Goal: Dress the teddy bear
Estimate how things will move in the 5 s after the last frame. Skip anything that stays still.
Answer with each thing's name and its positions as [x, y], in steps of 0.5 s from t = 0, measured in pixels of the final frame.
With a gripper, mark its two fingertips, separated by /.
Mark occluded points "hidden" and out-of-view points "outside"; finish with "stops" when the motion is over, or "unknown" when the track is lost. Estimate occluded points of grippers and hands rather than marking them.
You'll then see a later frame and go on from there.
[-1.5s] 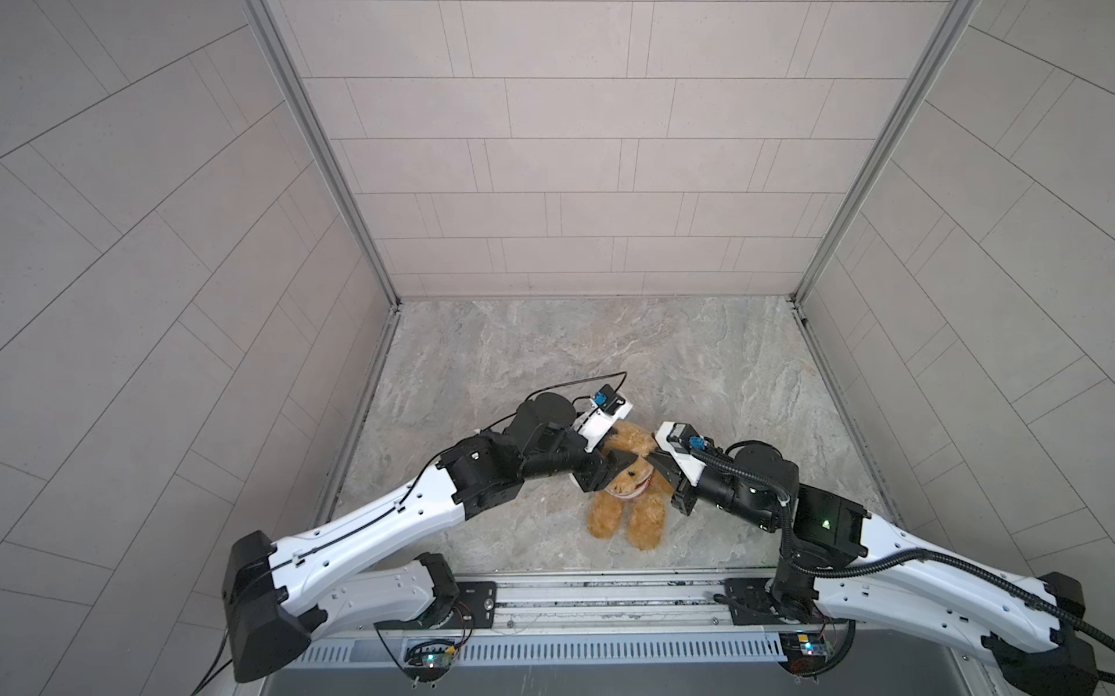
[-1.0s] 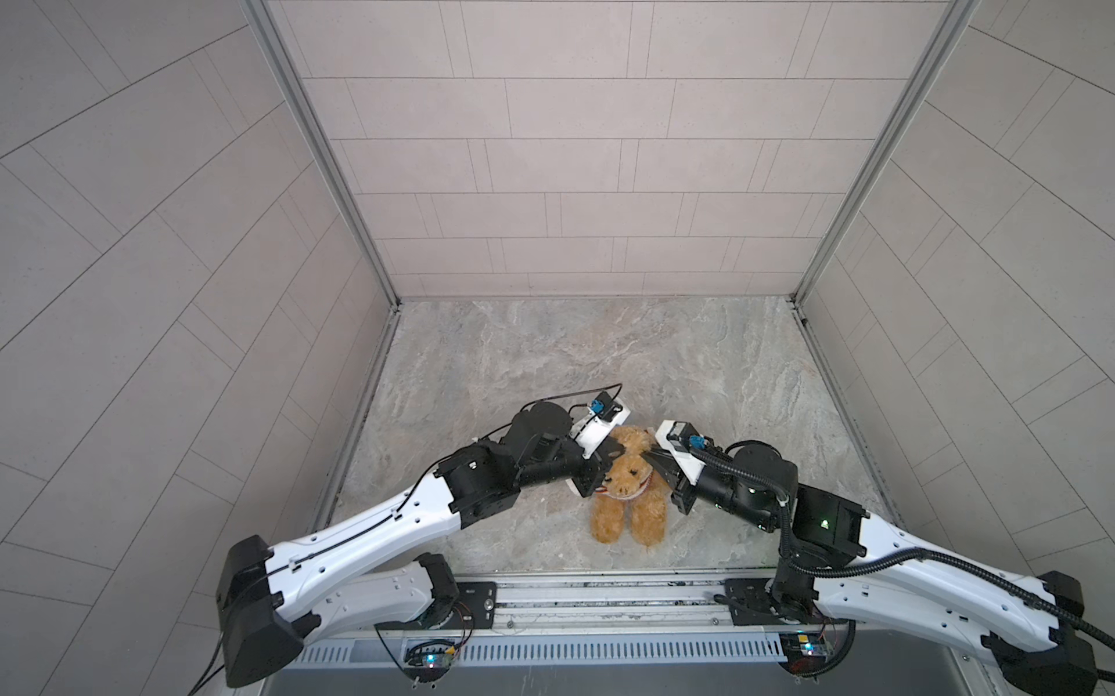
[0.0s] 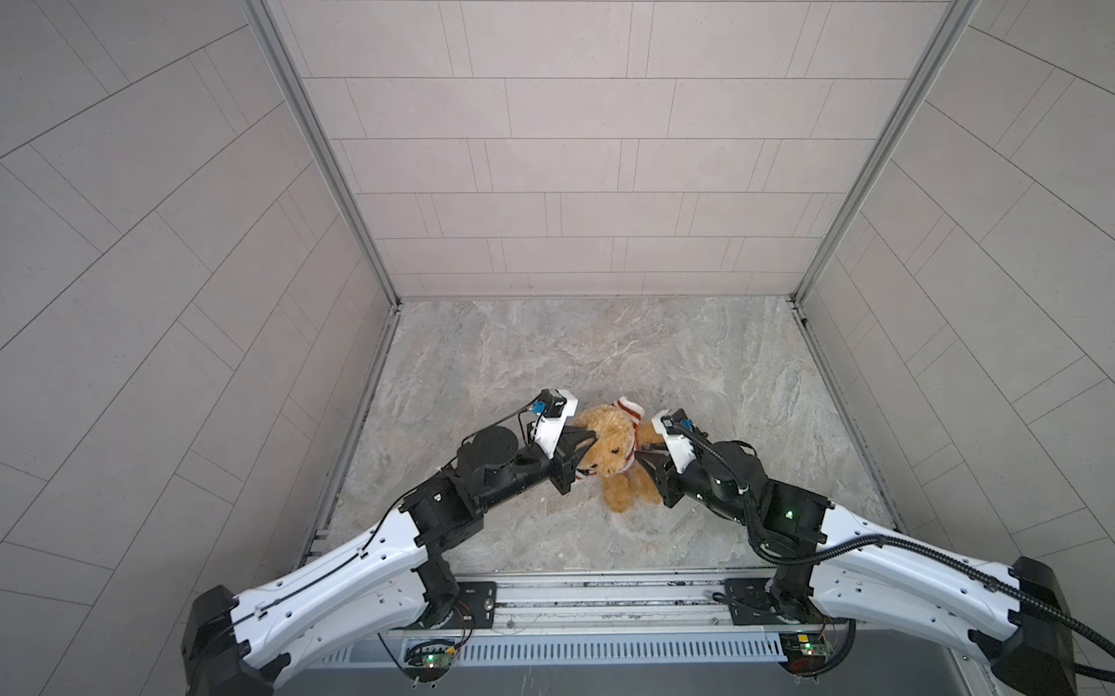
left gripper: [598, 433]/[594, 440] [592, 435]/[588, 442] [586, 437]/[583, 444] [580, 439]/[577, 446] [569, 440]/[566, 447] [566, 439]/[563, 446] [574, 446]/[571, 453] [582, 452]/[579, 459] [581, 442]/[586, 456] [579, 434]/[591, 451] [582, 451]/[585, 459]
right gripper: [639, 449]/[634, 456] [649, 443]/[645, 450] [659, 438]/[657, 443] [670, 433]/[669, 438] [672, 445]/[670, 450] [664, 448]/[656, 457] [653, 444]/[638, 465] [643, 448]/[629, 469] [644, 458]/[638, 465] [652, 453]/[648, 459] [643, 450]/[637, 455]

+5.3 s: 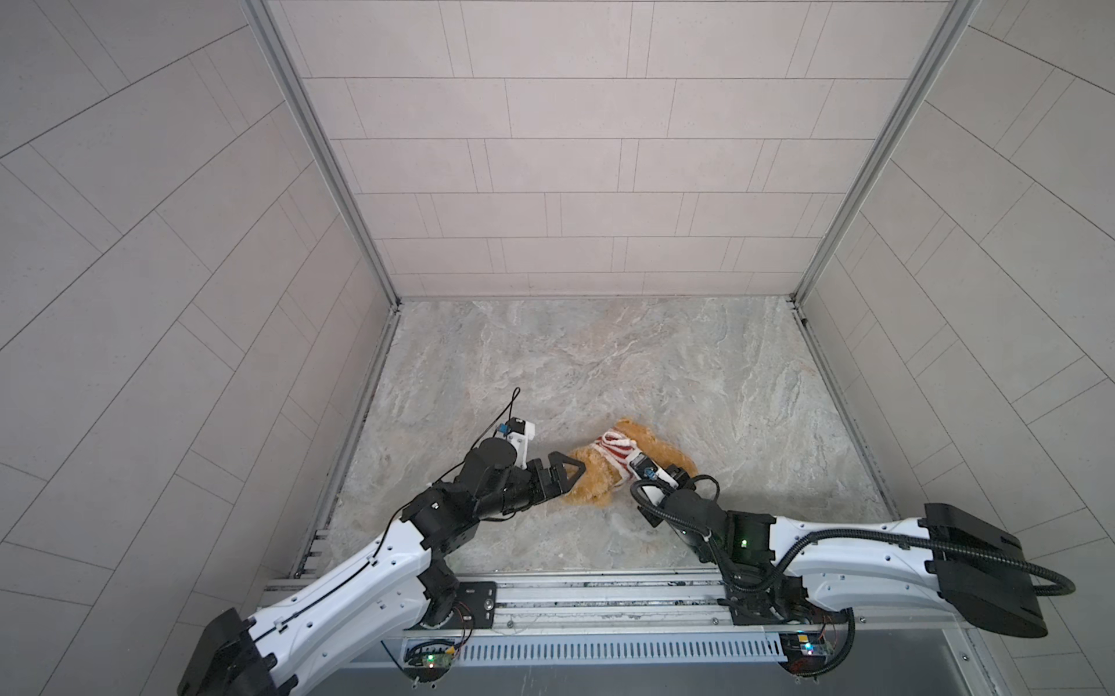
brown teddy bear: [629, 463] [625, 465] [627, 457] [617, 454] [612, 454] [611, 455] [611, 457] [610, 460] [609, 460] [608, 457] [606, 450]
right gripper: [631, 459]/[625, 465] [622, 458]/[617, 463] [634, 455]/[628, 460] [651, 440]/[635, 450] [630, 447]/[614, 460] [616, 456]/[606, 466] [609, 474]/[602, 482] [598, 502]/[591, 512] [598, 506]/[592, 515] [609, 499]/[604, 506] [647, 461]/[637, 470]

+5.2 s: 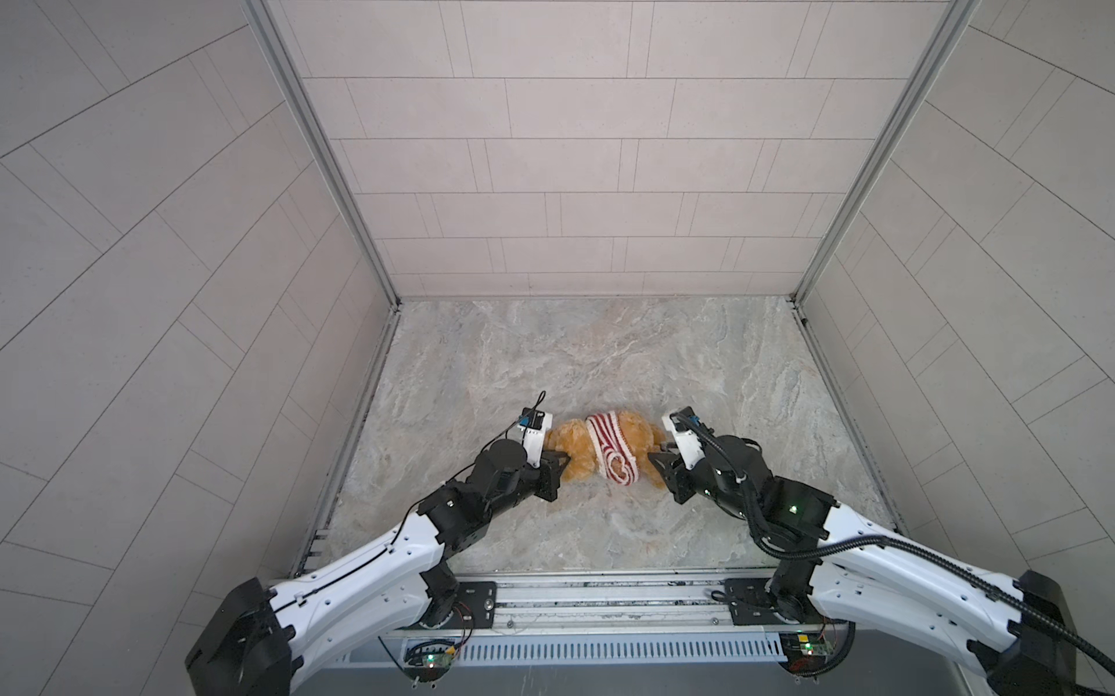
right gripper: [660, 445]/[648, 456] [634, 444]/[618, 452] [637, 444]/[629, 450] [647, 451]/[643, 456] [641, 461]/[635, 466] [633, 472]/[625, 479] [630, 481]/[622, 489] [624, 485]/[617, 492] [616, 498]/[609, 506] [610, 499]/[603, 508] [634, 478]/[627, 485]

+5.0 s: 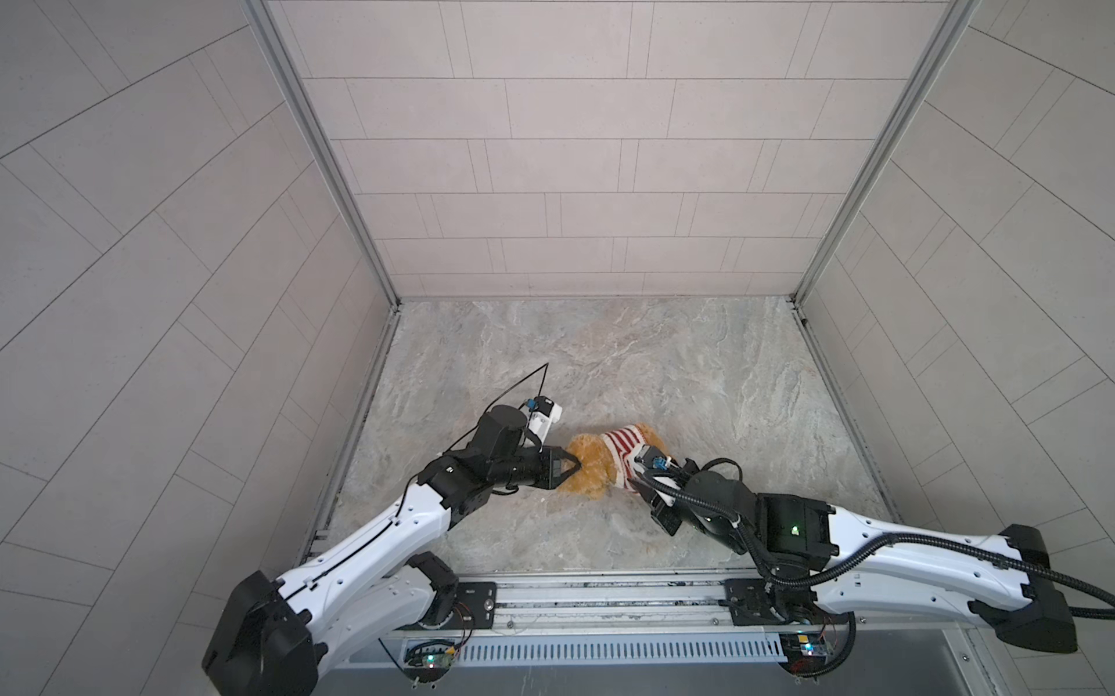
brown teddy bear: [618, 461] [620, 457] [620, 454] [617, 461] [622, 487] [632, 459] [634, 450] [630, 452] [629, 441] stops
left gripper: [580, 459]/[582, 466] [580, 454]/[582, 461] [580, 452]/[582, 459] [577, 457]/[579, 464] [580, 459]/[580, 466] [577, 449]/[577, 456] [577, 454]/[579, 461] [581, 473]/[583, 480] [592, 481]/[593, 488] [601, 468]/[606, 479] [604, 457]/[613, 467]
right gripper: [636, 477]/[629, 484] [634, 474]/[626, 482] [637, 472]/[631, 481] [635, 473]/[628, 482] [641, 473]/[634, 482] [643, 437]/[638, 444] [643, 426]/[637, 433] [636, 439]/[630, 446] [633, 429]/[628, 436] stops

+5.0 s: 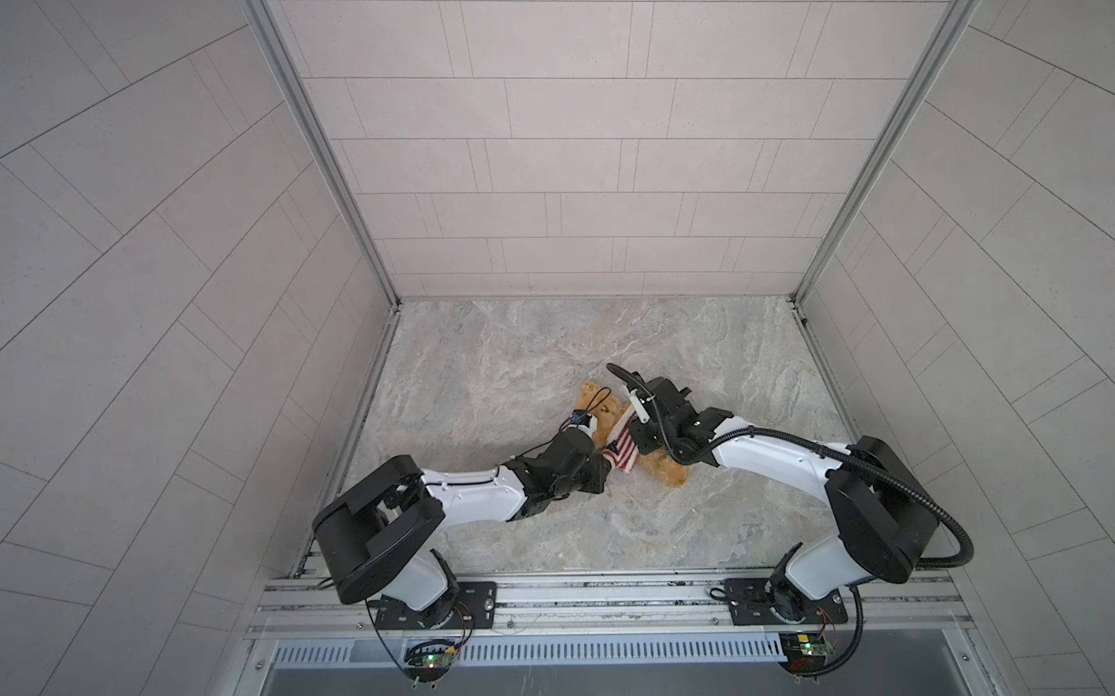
right gripper: [632, 423]/[627, 430] [632, 423]/[627, 430] [632, 423]/[627, 430] [659, 435]/[643, 445] [652, 456]/[634, 473] [646, 459]/[631, 472] [640, 457]/[629, 466] [647, 453]/[642, 458] [660, 456]/[655, 461] [660, 458]/[653, 464] [647, 468]/[630, 482]

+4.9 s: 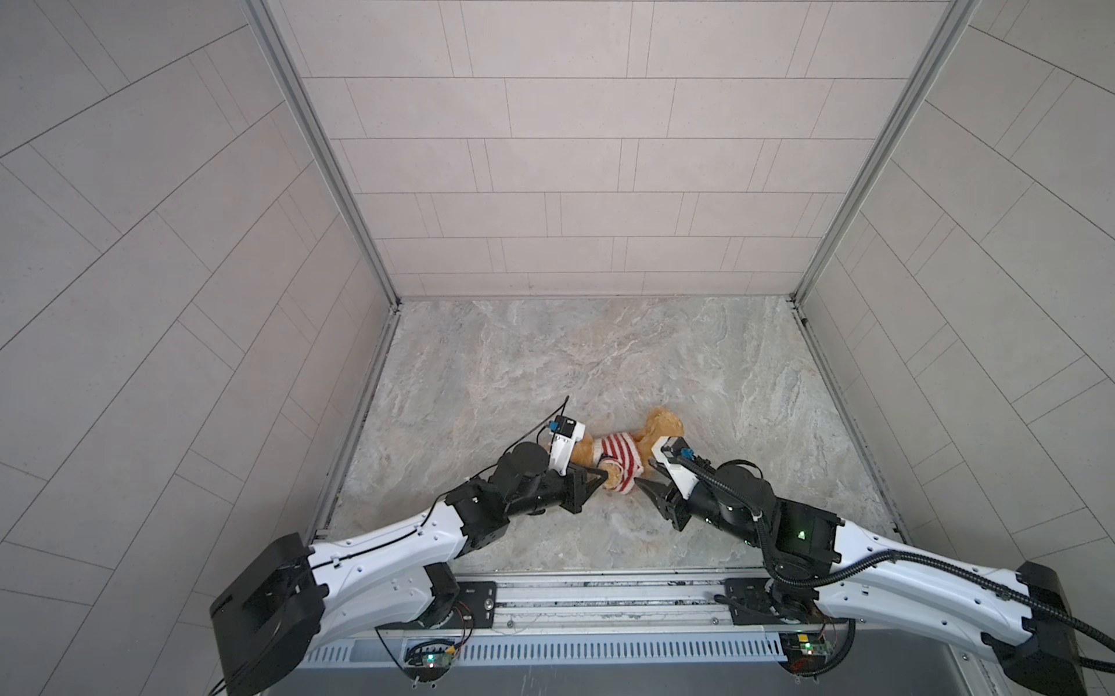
brown teddy bear: [624, 452] [625, 459] [627, 465] [626, 468] [624, 473] [623, 476] [626, 474] stops
red and white striped sweater: [618, 461] [618, 470] [617, 473] [620, 476] [620, 483] [621, 488] [624, 484] stops
right gripper: [653, 465]/[634, 480] [620, 482]/[611, 489] [613, 480]/[606, 485] [629, 476]/[622, 481] [626, 476]/[619, 481] [621, 476]/[614, 482] [619, 474]/[612, 479] [623, 468]/[616, 473] [626, 464]/[621, 469] [630, 462]/[623, 467] [636, 456]/[629, 461]

